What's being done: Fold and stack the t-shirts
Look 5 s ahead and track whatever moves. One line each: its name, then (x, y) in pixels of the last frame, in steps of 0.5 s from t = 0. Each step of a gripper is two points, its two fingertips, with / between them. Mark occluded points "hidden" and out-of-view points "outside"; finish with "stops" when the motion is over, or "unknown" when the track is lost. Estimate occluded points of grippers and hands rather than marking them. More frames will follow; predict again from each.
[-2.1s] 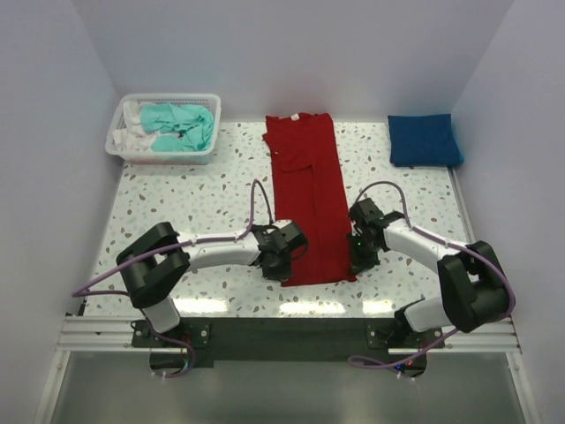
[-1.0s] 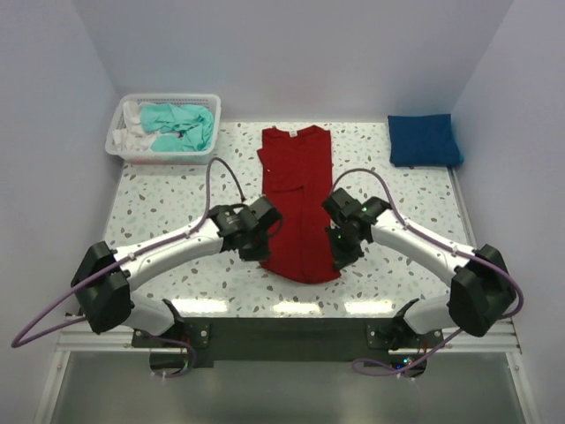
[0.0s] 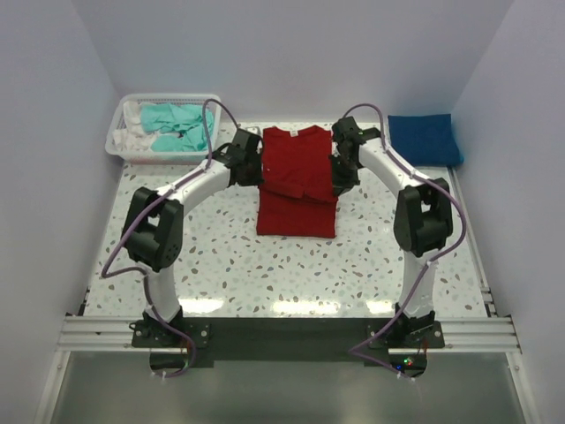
red t-shirt: (297, 182) (297, 182) (297, 182) (296, 182) (294, 182) (290, 187) (288, 191) stops
robot's left gripper: (259, 181)/(259, 181) (256, 184)/(258, 184) (254, 187)/(264, 185) (274, 219)/(275, 219) (271, 226)/(272, 226) (258, 228)/(260, 228) (258, 233)/(259, 233) (248, 246)/(251, 245) (236, 239)/(244, 237) (229, 243)/(244, 240) (231, 246)/(255, 243)
robot's right gripper: (336, 194)/(336, 194) (332, 196)/(333, 196) (321, 187)/(330, 187) (301, 207)/(303, 207) (302, 167)/(308, 167) (296, 189)/(307, 191) (298, 235)/(305, 239) (311, 239)/(317, 243) (274, 238)/(280, 242) (282, 242)/(292, 244) (324, 237)/(338, 238)

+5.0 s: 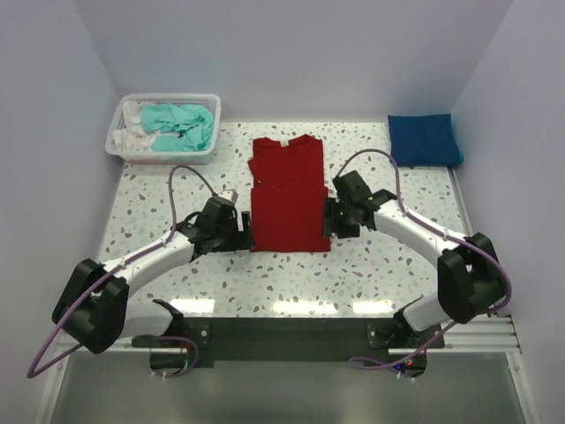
red t-shirt: (289, 193) (289, 193) (289, 193) (289, 193) (289, 193) (289, 194) (289, 204) (283, 245) (277, 244) (276, 239) (273, 234)
robot's left gripper: (231, 246)/(254, 242) (232, 242)/(256, 240) (230, 244)/(255, 243) (236, 248)/(260, 248) (241, 251)/(261, 251) (250, 250)/(256, 250) (256, 253)/(256, 253) (244, 334)/(244, 334) (245, 275)/(245, 275) (243, 232)/(243, 232) (236, 210)/(236, 210)
robot's right gripper: (322, 235)/(337, 236) (322, 250)/(335, 250) (323, 251)/(332, 250) (325, 250)/(325, 250) (325, 250)/(325, 250) (325, 250)/(325, 250) (324, 254)/(324, 254) (330, 321)/(330, 321) (319, 272)/(319, 272) (304, 229)/(304, 229) (306, 208)/(306, 208)

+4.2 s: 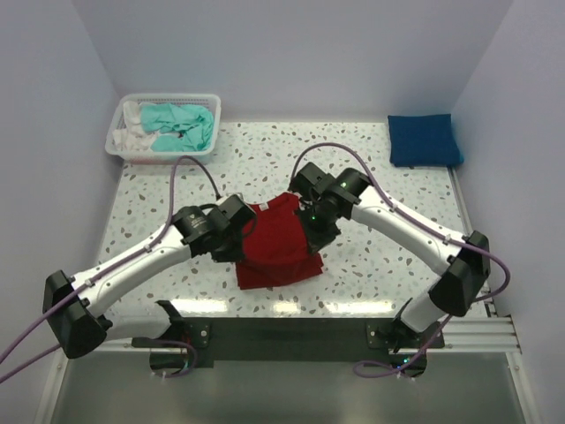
red t-shirt: (278, 242) (275, 237) (272, 232) (271, 230) (271, 230) (271, 230) (272, 226) stops
robot's left gripper: (239, 259)/(239, 259) (243, 218)/(243, 218) (231, 214)/(231, 214) (229, 211)/(235, 210) (226, 210)/(238, 207) (243, 205)/(243, 205) (239, 197)/(245, 194) (252, 233)/(258, 233) (245, 249)/(249, 248) (241, 258)/(245, 257) (242, 259)/(244, 258)
robot's right gripper: (311, 252)/(311, 252) (305, 217)/(305, 217) (303, 205)/(303, 205) (303, 206)/(310, 205) (284, 192)/(294, 192) (277, 196)/(284, 199) (292, 187)/(298, 191) (280, 229)/(285, 232) (297, 240)/(301, 245) (277, 222)/(280, 226) (290, 234)/(293, 240)

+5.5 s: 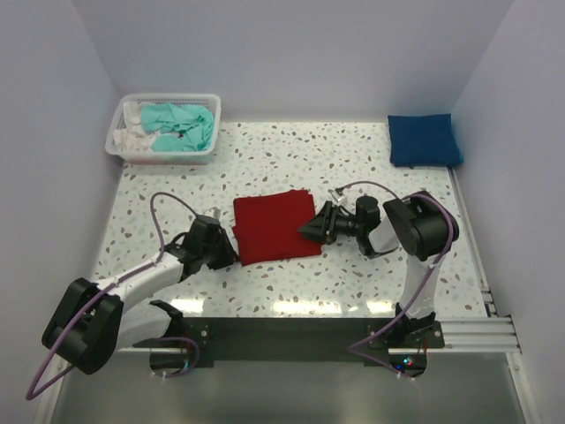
red t-shirt: (276, 226) (278, 226) (276, 226) (276, 226) (276, 226) (275, 226) (274, 225) (276, 226) (300, 206) (340, 171) (376, 142)
robot's left gripper: (235, 260)/(239, 259) (251, 226)/(275, 230) (313, 239)/(328, 257) (316, 247)/(323, 258) (316, 249)/(317, 251) (309, 238)/(310, 240) (309, 238)/(310, 240) (305, 234)/(316, 245) (245, 184)/(275, 189) (187, 223)/(216, 218) (184, 223)/(213, 218)
robot's right gripper: (299, 231)/(303, 236) (322, 200)/(336, 204) (370, 218)/(396, 231) (368, 231)/(395, 243) (357, 229)/(380, 242) (326, 217)/(339, 235) (298, 217)/(309, 233) (302, 231)/(303, 232) (323, 208)/(325, 209) (369, 163)/(371, 163) (397, 134)/(399, 134)

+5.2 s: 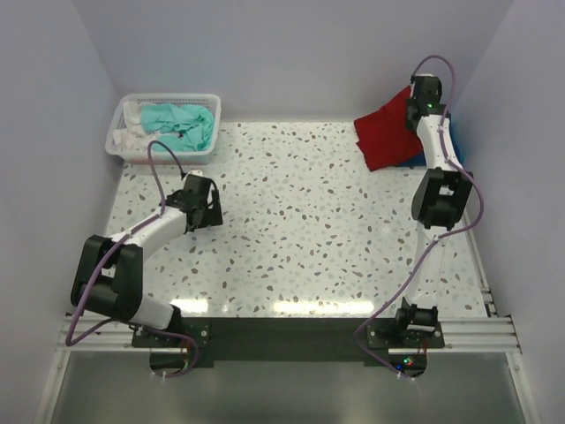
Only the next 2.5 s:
red t-shirt: (390, 132) (411, 127) (417, 132) stops
robot's left gripper: (184, 225)/(213, 220) (186, 230)/(215, 226) (187, 229)/(216, 225) (187, 226)/(215, 221) (172, 197)/(203, 187) (139, 198)/(168, 179)
robot's right gripper: (416, 125)/(418, 125) (441, 121)/(443, 121) (447, 130)/(449, 130) (458, 126)/(483, 132) (450, 130)/(482, 148) (400, 176)/(435, 186)

